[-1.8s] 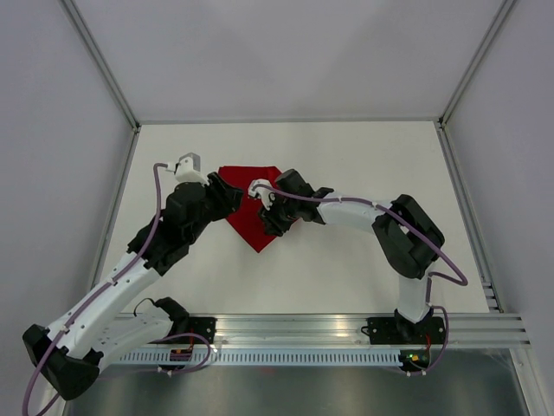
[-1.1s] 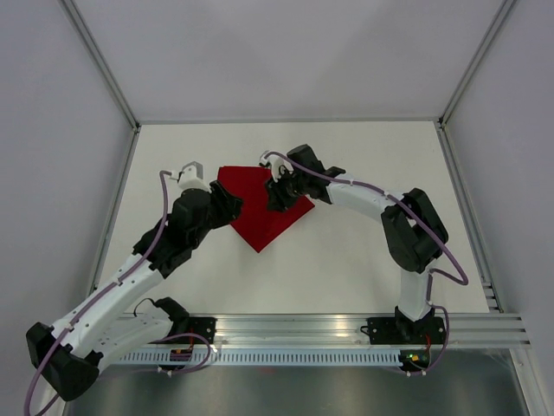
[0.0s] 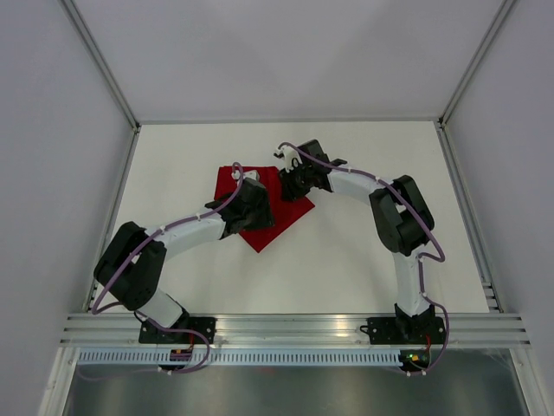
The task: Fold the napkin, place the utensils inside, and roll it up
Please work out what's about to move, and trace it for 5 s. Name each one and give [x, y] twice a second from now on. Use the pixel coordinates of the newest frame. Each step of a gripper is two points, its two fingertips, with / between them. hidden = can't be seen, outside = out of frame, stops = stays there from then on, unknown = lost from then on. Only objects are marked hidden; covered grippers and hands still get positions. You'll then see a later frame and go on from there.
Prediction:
red cloth napkin: [260, 203] [260, 203] [260, 203] [260, 203] [260, 203] [263, 203] [271, 202] [277, 201] stops
robot's left gripper: [261, 223]/[274, 220] [264, 222]/[277, 220] [268, 214]/[281, 214] [242, 216]/[252, 214] [213, 233]/[214, 232] [215, 222]/[215, 221] [229, 206]/[229, 206] [239, 198]/[241, 197] [224, 186]/[230, 182] [219, 187]/[228, 183] [214, 193]/[225, 189]
robot's right gripper: [283, 198]/[288, 194] [286, 198]/[291, 194] [291, 192]/[297, 188] [305, 189]/[310, 186] [306, 193]/[312, 190] [309, 200]/[315, 196] [316, 212]/[322, 209] [320, 214]/[326, 210] [327, 202]/[334, 196] [322, 208]/[329, 195] [305, 236]/[307, 218]

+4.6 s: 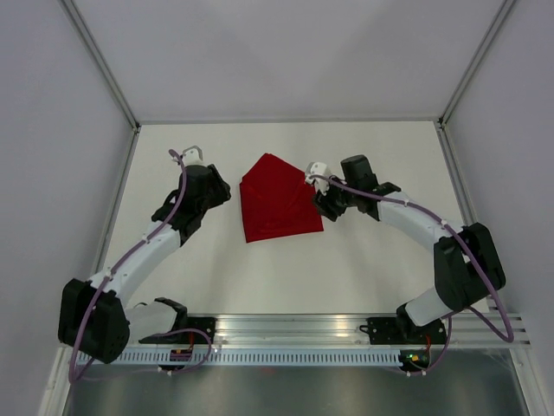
robot's left gripper: [218, 189]/[228, 185] [214, 195]/[225, 191] [218, 197]/[230, 194] [221, 205]/[233, 202] [222, 211]/[233, 208] [223, 212]/[234, 209] [222, 212]/[234, 210] [224, 215]/[235, 213] [225, 220]/[237, 218] stops
robot's right gripper: [317, 212]/[324, 197] [305, 240]/[306, 221] [301, 241]/[300, 224] [294, 235]/[293, 221] [289, 231]/[288, 220] [285, 235]/[283, 225] [277, 234]/[276, 223] [273, 232]/[272, 223] [270, 227]/[270, 225] [270, 228]/[270, 228] [270, 232]/[270, 232]

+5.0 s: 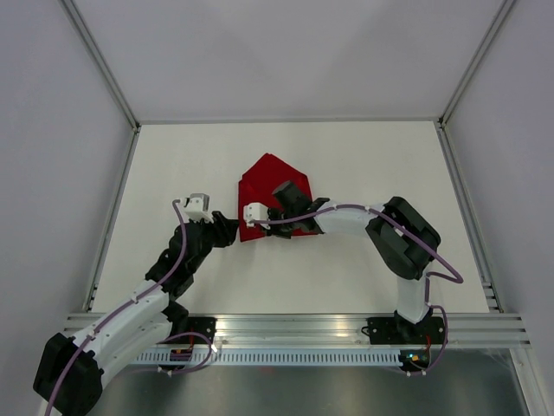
red cloth napkin: [275, 200] [274, 204] [274, 203] [274, 203] [273, 202] [272, 199] [276, 201] [282, 203] [287, 205] [289, 206] [291, 207]
robot's left gripper: [227, 220]/[238, 220] [226, 221]/[237, 221] [227, 222]/[238, 222] [228, 221]/[239, 221] [228, 219]/[239, 219] [227, 218]/[238, 218] [230, 219]/[239, 219] [253, 230]/[264, 234] [280, 227]/[291, 240] [290, 235]/[298, 251] [297, 234]/[302, 248]
robot's right gripper: [269, 234]/[269, 233] [266, 243]/[267, 233] [273, 246]/[273, 230] [280, 243]/[280, 228] [275, 236]/[275, 226] [273, 233]/[273, 231] [277, 233]/[277, 233] [291, 237]/[291, 236] [296, 239]/[296, 239] [299, 240]/[299, 240] [302, 241]/[302, 241]

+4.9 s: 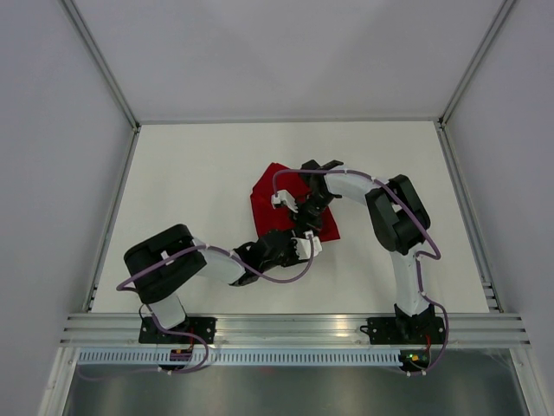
red cloth napkin: [291, 207] [293, 208] [298, 208] [294, 209] [293, 212] [291, 214] [292, 217] [293, 218] [292, 219] [291, 220] [296, 223]
robot's left gripper: [296, 234]/[302, 249] [303, 237]/[305, 245] [307, 243]/[307, 243] [310, 245]/[310, 245] [308, 245]/[308, 245] [305, 248]/[305, 248] [307, 251]/[307, 251] [307, 253]/[307, 253] [306, 254]/[306, 254] [305, 252]/[306, 256] [299, 241]/[302, 247]
robot's right gripper: [302, 241]/[302, 241] [306, 242]/[306, 242] [310, 244]/[309, 241] [318, 231]/[318, 220] [333, 233]/[335, 219] [325, 243]/[326, 223] [319, 255]/[317, 235] [318, 256]/[314, 239] [313, 251]/[311, 245] [314, 252]/[314, 252] [315, 256]/[315, 256]

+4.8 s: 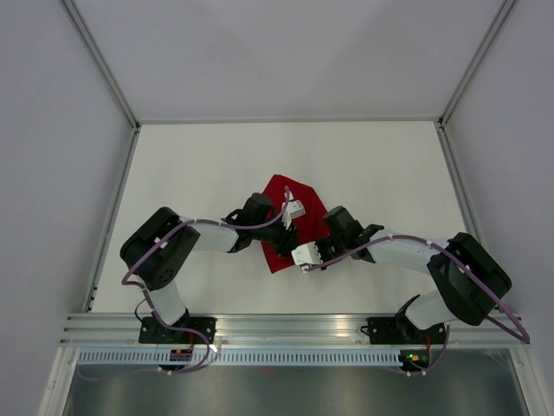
red cloth napkin: [295, 222] [298, 226] [301, 229] [302, 230] [302, 230] [302, 230] [297, 234] [303, 238] stops
robot's left gripper: [301, 248]/[304, 253] [285, 230]/[290, 237] [291, 234]/[298, 244] [309, 242]/[316, 258] [312, 247]/[317, 264] [317, 257]/[317, 257] [318, 263]/[318, 263] [316, 268]/[316, 268] [317, 269]/[317, 269] [318, 271]/[318, 271] [313, 267]/[315, 270]
robot's right gripper: [315, 255]/[315, 255] [318, 258]/[318, 258] [320, 256]/[320, 256] [321, 258]/[321, 258] [322, 258]/[322, 258] [322, 258]/[322, 258] [324, 256]/[321, 244] [329, 252]/[328, 235] [325, 273]/[321, 252] [322, 274]/[318, 260] [318, 266]/[317, 261]

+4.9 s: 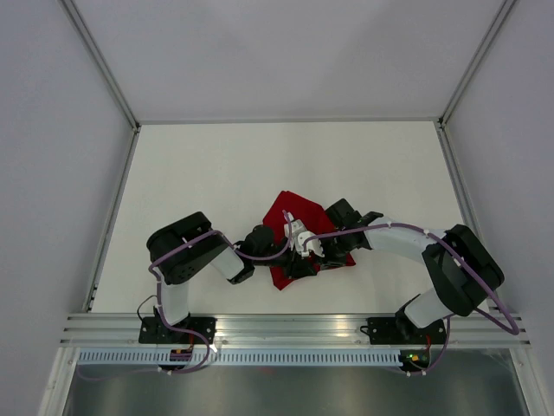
red cloth napkin: [305, 241] [307, 243] [310, 245] [310, 246] [310, 246] [314, 245] [314, 245] [314, 248] stops
robot's left gripper: [316, 269]/[317, 272] [305, 250]/[309, 255] [310, 255]/[316, 265] [318, 269]/[323, 287] [319, 268]/[322, 281] [322, 275]/[322, 277] [325, 273]/[325, 275] [325, 278]/[325, 279] stops
robot's right gripper: [320, 268]/[319, 263] [322, 264]/[321, 261] [325, 272]/[325, 270] [325, 272]/[325, 272] [326, 272]/[326, 272] [328, 272]/[328, 272] [330, 272]/[329, 267] [330, 248]/[330, 238] [339, 250]/[340, 235] [339, 280]/[336, 260] [335, 288]/[331, 271]

